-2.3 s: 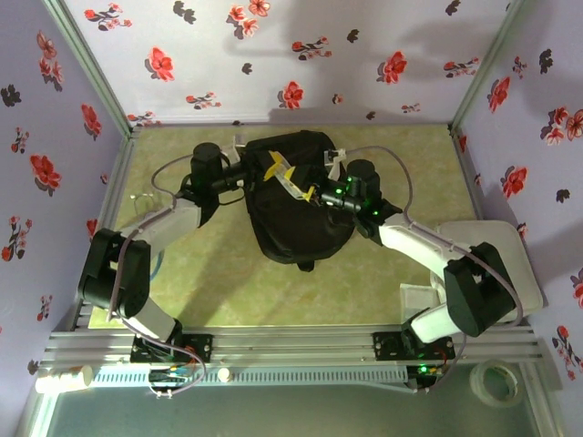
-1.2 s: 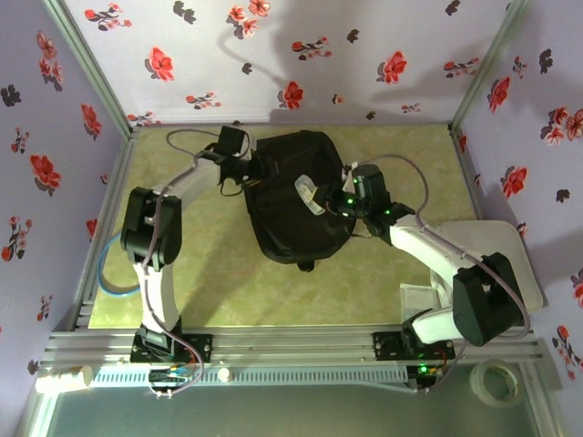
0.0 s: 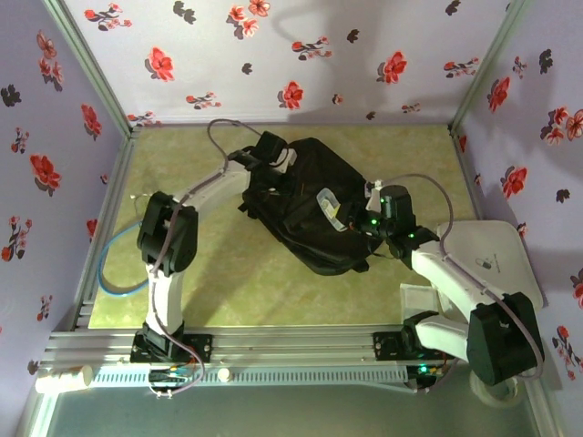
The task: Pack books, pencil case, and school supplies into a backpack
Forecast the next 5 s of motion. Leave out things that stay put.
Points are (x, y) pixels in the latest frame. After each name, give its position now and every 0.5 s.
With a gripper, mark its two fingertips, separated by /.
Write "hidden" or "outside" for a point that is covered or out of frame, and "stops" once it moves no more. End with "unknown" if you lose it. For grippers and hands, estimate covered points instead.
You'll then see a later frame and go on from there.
small clear plastic case: (332, 209) (323, 205) (314, 200) (307, 197) (305, 197) hidden hidden hidden hidden hidden hidden
left gripper: (294, 194)/(293, 188) (292, 194)/(291, 188) (290, 193)/(289, 187) (288, 193)/(288, 187) (286, 193)/(286, 187) (285, 194)/(285, 187) (285, 195)/(285, 188) (285, 197)/(285, 189) (267, 198)/(265, 190) (249, 200)/(245, 190) (230, 201)/(225, 190)
right gripper: (334, 216)/(337, 207) (323, 207)/(325, 205) (312, 198)/(314, 203) (303, 194)/(306, 201) (309, 206)/(314, 194) (300, 206)/(306, 192) (297, 205)/(303, 194) (297, 203)/(302, 197) (291, 212)/(295, 206) (284, 221)/(289, 215) (278, 229)/(282, 224)

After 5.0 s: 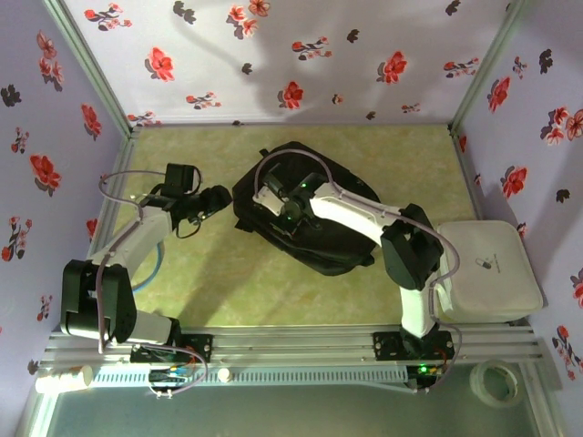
black backpack: (307, 208) (307, 208) (307, 208) (310, 206) (312, 204) stops
left gripper: (230, 201)/(225, 190) (238, 203)/(232, 193) (246, 206)/(239, 195) (269, 211)/(264, 203) (287, 214)/(283, 208) stops
right gripper: (278, 229)/(282, 224) (281, 225)/(285, 220) (284, 220)/(288, 216) (289, 217)/(292, 213) (293, 214)/(296, 210) (294, 213)/(298, 209) (304, 201)/(308, 197) (325, 176)/(330, 174) (303, 194)/(307, 190) (288, 210)/(292, 205) (298, 202)/(301, 199)

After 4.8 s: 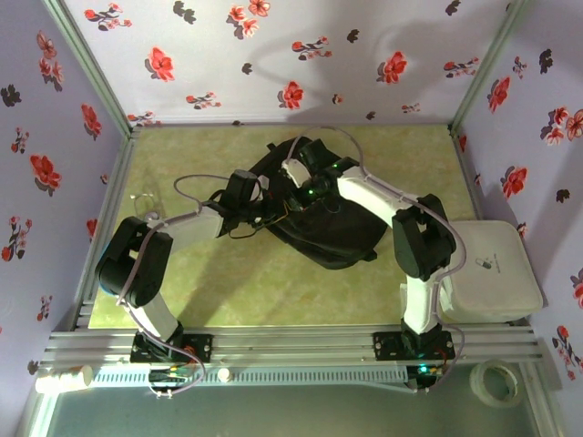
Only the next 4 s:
black backpack: (316, 202) (315, 203) (309, 200) (303, 196) stops
left gripper: (288, 214)/(284, 209) (285, 215)/(281, 210) (264, 192)/(248, 182) (242, 170)/(214, 154) (204, 174)/(169, 159) (171, 201)/(133, 195) (185, 205)/(142, 203) (193, 207)/(148, 205) (191, 199)/(147, 199)
right gripper: (288, 208)/(291, 205) (312, 193)/(316, 189) (329, 176)/(354, 177) (346, 159)/(392, 166) (370, 170)/(427, 180) (389, 202)/(444, 211) stops

